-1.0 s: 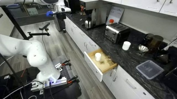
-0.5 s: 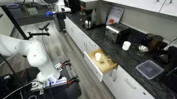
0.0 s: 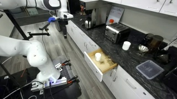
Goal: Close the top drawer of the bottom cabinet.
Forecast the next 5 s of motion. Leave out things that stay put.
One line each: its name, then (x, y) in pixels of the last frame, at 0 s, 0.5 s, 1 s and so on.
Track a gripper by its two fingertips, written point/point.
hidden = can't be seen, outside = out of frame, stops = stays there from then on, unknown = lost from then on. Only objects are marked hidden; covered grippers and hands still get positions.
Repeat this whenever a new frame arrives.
small white cup: (98, 57) (98, 57) (98, 57) (98, 57) (98, 57) (98, 57) (98, 57) (98, 57) (98, 57) (99, 56) (101, 55)
gripper: (66, 38)/(66, 35) (72, 47)/(71, 42) (79, 51)/(78, 46) (80, 50)/(78, 45) (82, 52)/(80, 47) (84, 59)/(82, 53) (84, 65)/(82, 59) (85, 68)/(82, 63) (90, 69)/(87, 63) (93, 67)/(90, 63) (96, 66)/(92, 62)

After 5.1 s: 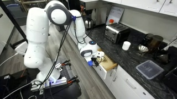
white-fronted wooden drawer: (102, 62) (104, 61) (104, 61) (107, 59) (109, 58) stops
gripper: (97, 66)/(93, 61) (99, 65)/(95, 60) (100, 65)/(96, 60) (105, 62)/(100, 59) (108, 61)/(103, 58) (108, 61)/(103, 58) (106, 61)/(102, 57) (103, 58)/(99, 55) (104, 52)/(98, 50) (104, 46)/(98, 43) (106, 46)/(100, 42)

